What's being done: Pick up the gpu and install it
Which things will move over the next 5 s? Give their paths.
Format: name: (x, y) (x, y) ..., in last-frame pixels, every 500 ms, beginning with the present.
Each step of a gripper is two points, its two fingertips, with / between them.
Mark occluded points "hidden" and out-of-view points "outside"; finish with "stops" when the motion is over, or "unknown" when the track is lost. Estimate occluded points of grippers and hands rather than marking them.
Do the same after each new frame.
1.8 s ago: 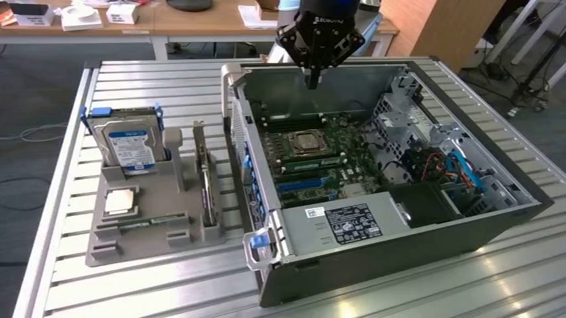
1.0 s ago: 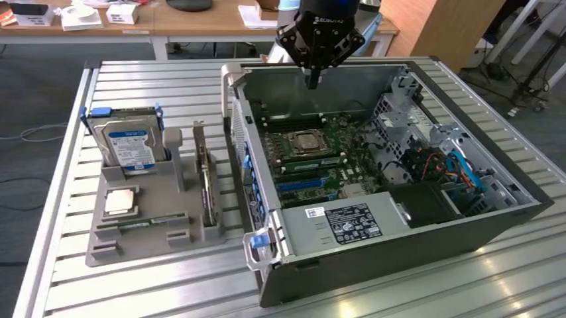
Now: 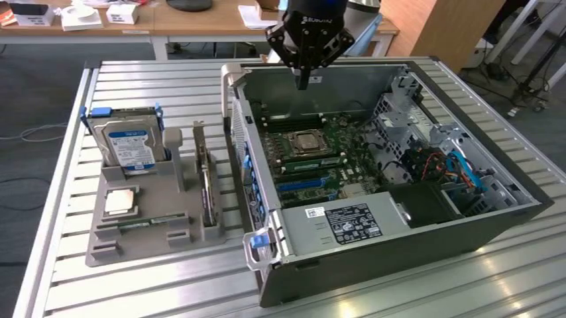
black two-finger robot gripper: (300, 88)/(304, 88) (291, 89)/(295, 89) (282, 90)/(287, 90) (274, 90)/(279, 90) (264, 91)/(269, 91) (255, 91)/(259, 91) (245, 92)/(249, 92) (234, 93)/(238, 93) (223, 93)/(227, 93) (215, 94)/(219, 94) (209, 94)/(214, 94)

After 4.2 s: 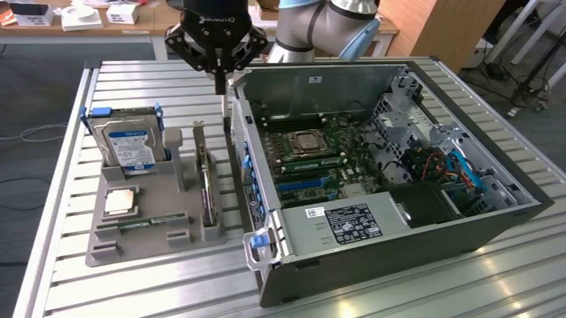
black two-finger robot gripper: (218, 94)/(223, 94) (212, 94)/(217, 94) (206, 95)/(211, 95) (200, 95)/(205, 95) (195, 95)/(201, 95) (195, 96)/(201, 96) (195, 99)/(200, 99) (194, 103)/(199, 103) (193, 105)/(199, 105) stops

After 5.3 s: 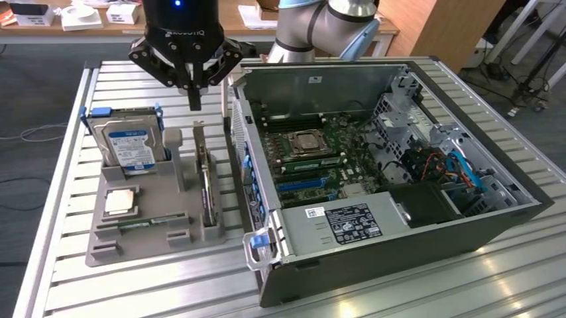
black two-finger robot gripper: (193, 110)/(198, 110) (193, 110)/(198, 110) (193, 110)/(198, 110) (193, 110)/(198, 110) (191, 110)/(200, 110) (187, 110)/(204, 110) (187, 114)/(205, 113) (188, 118)/(205, 117) (189, 123)/(206, 122) (189, 127)/(206, 126) (190, 131)/(206, 130)

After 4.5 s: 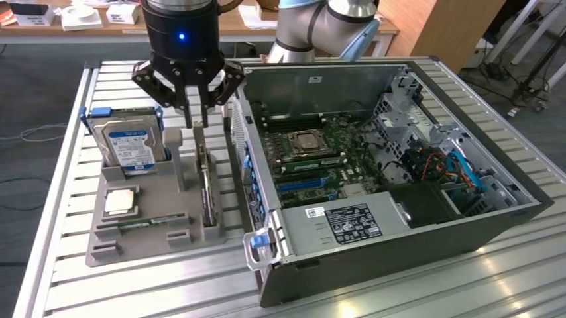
black two-finger robot gripper: (189, 127)/(206, 126) (190, 131)/(206, 130) (190, 135)/(206, 134) (191, 139)/(207, 138) (191, 142)/(207, 141) (190, 143)/(208, 142) (189, 144)/(209, 142) (188, 144)/(210, 142) (188, 146)/(210, 144) (189, 149)/(210, 148) (190, 151)/(210, 151)

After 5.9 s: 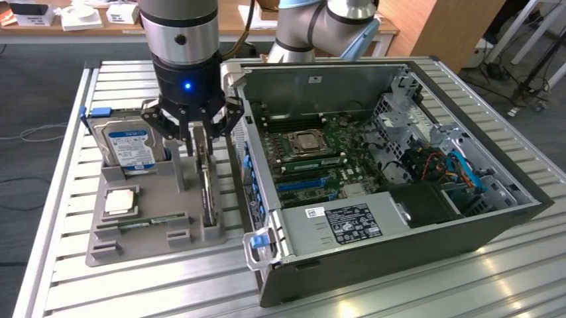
black two-finger robot gripper: (190, 155)/(210, 154) (191, 159)/(211, 157) (191, 162)/(211, 160) (191, 163)/(211, 162) (192, 166)/(212, 165) (192, 170)/(212, 168) (193, 173)/(212, 172) (193, 176)/(213, 174) (194, 178)/(213, 176) stops

